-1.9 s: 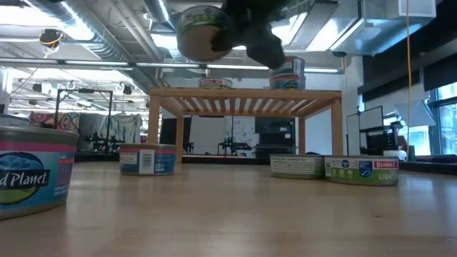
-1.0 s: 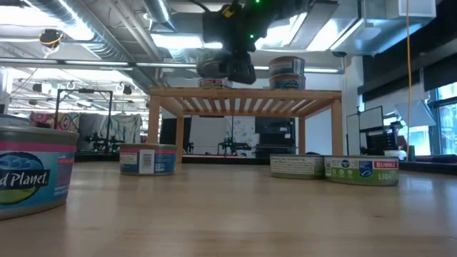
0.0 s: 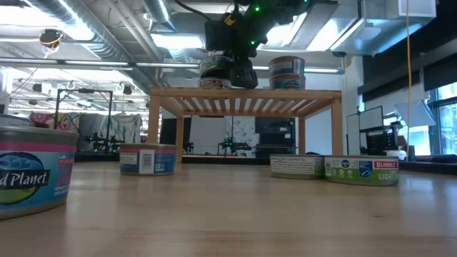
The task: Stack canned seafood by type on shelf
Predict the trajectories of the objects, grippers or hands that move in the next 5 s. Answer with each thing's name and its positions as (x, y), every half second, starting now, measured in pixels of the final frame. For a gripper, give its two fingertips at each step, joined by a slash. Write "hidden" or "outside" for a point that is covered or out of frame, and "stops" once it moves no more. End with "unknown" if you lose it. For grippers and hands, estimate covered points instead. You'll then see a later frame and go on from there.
robot's right gripper: (224, 78)/(222, 66) (224, 78)/(222, 66) (224, 78)/(222, 66) (225, 77)/(223, 66) (225, 74)/(224, 63) (225, 74)/(224, 62) (222, 75)/(222, 63) (224, 79)/(222, 61) (225, 81)/(221, 62) (225, 74)/(219, 57) (232, 83)/(223, 67)

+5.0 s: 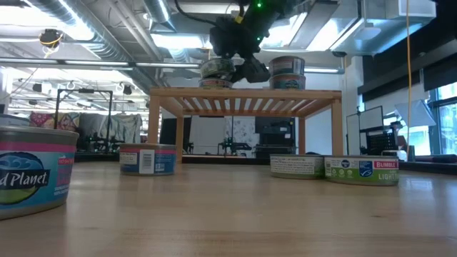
robot's left gripper: outside outside outside outside outside outside outside (124, 0)/outside outside (172, 17)/(172, 17) (195, 31)/(195, 31)
robot's right gripper: (232, 83)/(223, 67) (236, 83)/(225, 68) (241, 81)/(227, 67) (241, 82)/(227, 68) (237, 71)/(223, 57) (232, 57)/(222, 40) (237, 13)/outside outside (359, 34)/(328, 25) (394, 117)/(360, 96) (418, 118)/(384, 107)

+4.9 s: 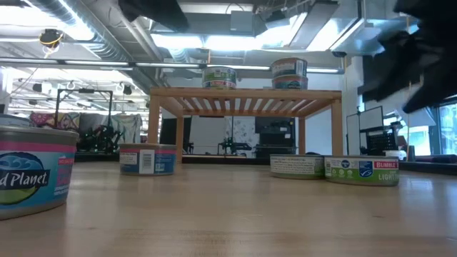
robot's left gripper: (187, 29)/(187, 29) (204, 40)/(204, 39) (183, 56)/(183, 56) (278, 36)/(279, 35) (292, 61)/(292, 61) (287, 67)/(292, 65) (301, 119)/(305, 124) (299, 138)/(302, 143) (296, 157)/(298, 163) (295, 160)/(296, 165) (296, 163)/(296, 163)
robot's right gripper: (406, 111)/(376, 99) (419, 101)/(380, 100) (405, 93)/(370, 94) (401, 93)/(369, 93) (401, 93)/(369, 93) (400, 93)/(368, 93) (399, 90)/(367, 91) stops

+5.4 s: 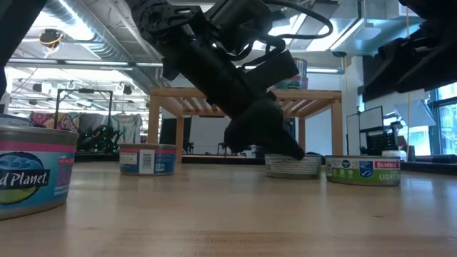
green and white tuna can: (293, 166) (291, 166) (295, 165) (296, 164) (298, 160) (301, 154) (302, 153) (301, 151) (299, 149) (297, 149) (279, 125)
robot's left gripper: (300, 158)/(300, 158) (300, 154)/(300, 154) (304, 150)/(304, 150) (307, 149)/(307, 149) (309, 139)/(309, 139) (310, 125)/(311, 125) (311, 123)/(311, 123) (312, 120)/(312, 120) (311, 114)/(312, 114) (296, 88)/(301, 84) (240, 64)/(240, 61)
robot's right gripper: (399, 90)/(367, 91) (379, 122)/(355, 110) (367, 131)/(343, 112) (362, 148)/(337, 121) (345, 155)/(325, 122) (339, 153)/(322, 119) (323, 163)/(308, 132) (318, 161)/(307, 137) (317, 157)/(308, 142) (316, 157)/(308, 141) (298, 132)/(290, 116)

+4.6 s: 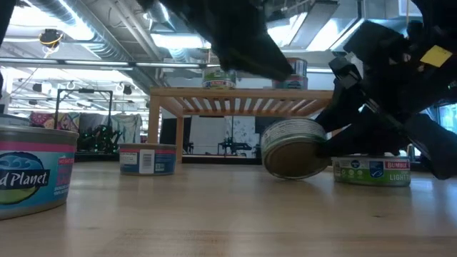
green and white tuna can: (296, 149) (275, 119) (263, 99) (256, 85) (245, 66) (223, 46) (217, 57) (215, 66) (217, 71) (218, 75) (219, 76)
robot's left gripper: (285, 78)/(290, 73) (232, 62)/(232, 59) (213, 28)/(213, 27) (202, 35)/(202, 35) (188, 49)/(188, 48) (186, 44)/(186, 43) (190, 37)/(190, 37) (211, 34)/(211, 34) (213, 47)/(213, 47) (220, 64)/(220, 64) (220, 64)/(221, 64)
robot's right gripper: (314, 155)/(305, 138) (295, 126)/(286, 110) (281, 103)/(273, 87) (274, 89)/(266, 72) (265, 71)/(261, 55) (229, 47)/(229, 35) (224, 61)/(224, 50) (223, 70)/(222, 59) (224, 75)/(223, 64) stops

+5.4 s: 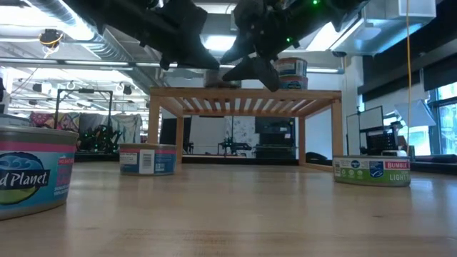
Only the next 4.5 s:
robot's left gripper: (219, 66)/(219, 66) (219, 69)/(219, 69) (221, 65)/(222, 65) (224, 53)/(224, 53) (222, 37)/(222, 37) (210, 23)/(210, 23) (193, 37)/(193, 36) (181, 79)/(181, 79) (158, 105)/(156, 104) (149, 129)/(144, 130)
robot's right gripper: (223, 79)/(221, 63) (225, 81)/(223, 61) (229, 82)/(227, 62) (228, 88)/(227, 70) (228, 78)/(226, 58) (248, 52)/(242, 29) (323, 48)/(300, 35) (412, 78)/(369, 73) (405, 68)/(366, 75) (340, 100)/(325, 103)

